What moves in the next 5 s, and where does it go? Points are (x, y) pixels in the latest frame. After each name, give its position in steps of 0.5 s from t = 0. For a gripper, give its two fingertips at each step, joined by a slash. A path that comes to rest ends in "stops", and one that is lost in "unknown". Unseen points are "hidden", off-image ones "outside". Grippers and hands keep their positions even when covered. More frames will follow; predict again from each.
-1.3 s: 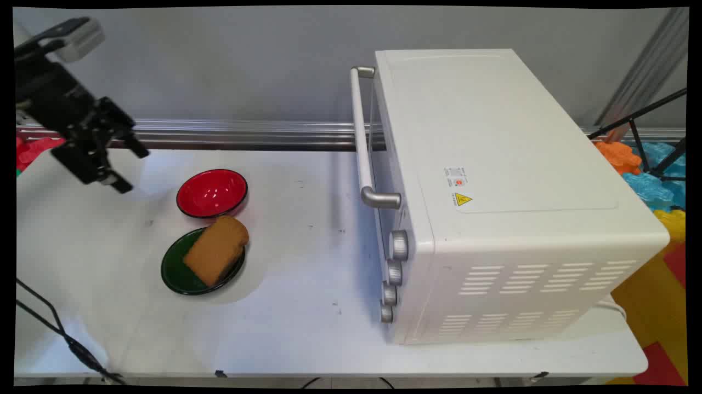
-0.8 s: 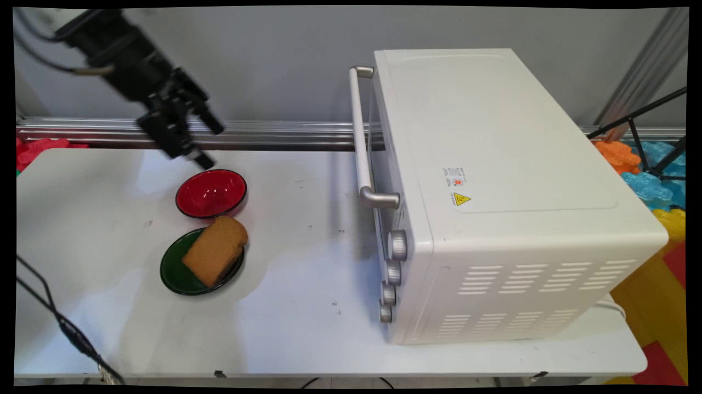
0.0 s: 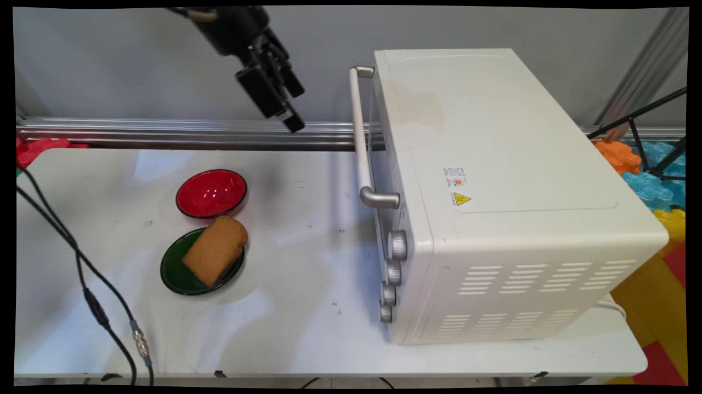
oven door with handle: (376, 173) (376, 173) (376, 173) (376, 173) (376, 173) (376, 173) (373, 173) (362, 175) (349, 178) (340, 181) (329, 187)
black robot gripper: (298, 129)/(299, 93) (330, 115)/(329, 80) (351, 105)/(349, 77) (360, 109)/(356, 84) (368, 114)/(363, 92) (371, 123)/(365, 101) (368, 131)/(364, 117) (348, 137)/(345, 128) (324, 144)/(323, 136) (310, 150)/(309, 142) (289, 163)/(289, 155)

